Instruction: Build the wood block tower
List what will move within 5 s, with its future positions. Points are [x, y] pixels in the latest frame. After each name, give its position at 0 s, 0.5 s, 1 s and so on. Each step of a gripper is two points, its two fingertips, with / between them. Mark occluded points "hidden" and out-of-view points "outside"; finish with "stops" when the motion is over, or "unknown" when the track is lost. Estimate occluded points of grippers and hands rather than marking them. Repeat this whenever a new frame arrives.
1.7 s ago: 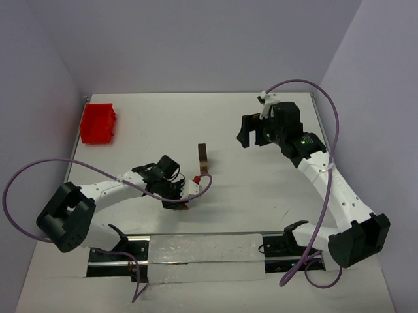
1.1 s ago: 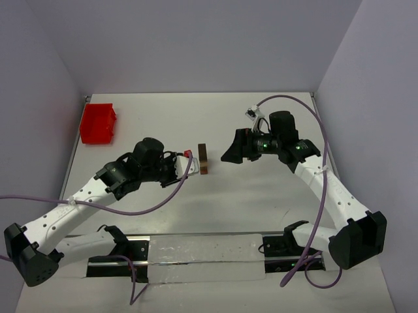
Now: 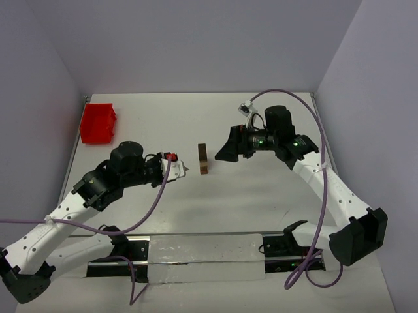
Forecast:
reddish-brown triangular wood block: [180, 169] [182, 171] [183, 174] [184, 174] [185, 173] [185, 173] [186, 172] [201, 153] [214, 135] hidden hidden
robot's left gripper: [178, 164]/[180, 172] [179, 169]/[179, 178] [181, 170]/[181, 179] [182, 169]/[183, 177] [183, 167]/[183, 176] [182, 167]/[183, 176] [181, 162]/[182, 179] [150, 152]/[166, 174] [124, 152]/[149, 160] [121, 149]/[146, 154] [120, 144]/[145, 146]
robot's right gripper: [215, 157]/[226, 152] [193, 170]/[204, 163] [184, 170]/[195, 163] [180, 171]/[189, 165] [179, 171]/[183, 168] [179, 172]/[182, 169] [180, 173]/[183, 170] [195, 154]/[201, 152] [216, 130]/[224, 130] [210, 135]/[218, 135] [203, 140]/[212, 139]

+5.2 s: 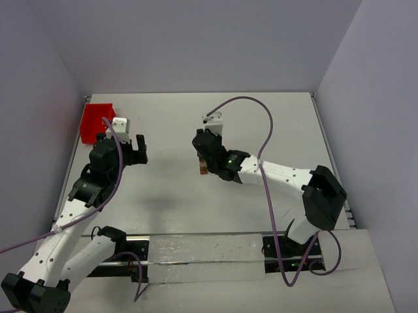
robot's left gripper: [120, 143]/[145, 145] [123, 142]/[147, 143] [123, 139]/[147, 141] [125, 139]/[149, 141] [126, 139]/[150, 140] stops

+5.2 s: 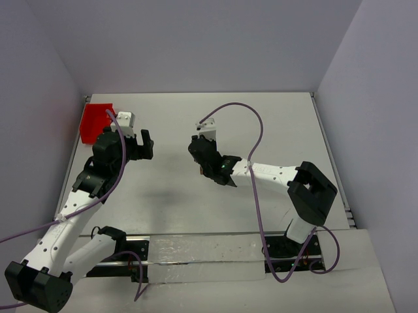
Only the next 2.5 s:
robot's left gripper: [129, 139]/[152, 141] [129, 139]/[153, 141] [129, 139]/[153, 141] [131, 138]/[154, 140] [135, 132]/[157, 135] [126, 140]/[148, 139]
robot's right gripper: [198, 146]/[206, 145] [198, 146]/[206, 145] [197, 148]/[209, 146] [189, 150]/[210, 146] [219, 102]/[243, 100] [266, 139]/[289, 141]

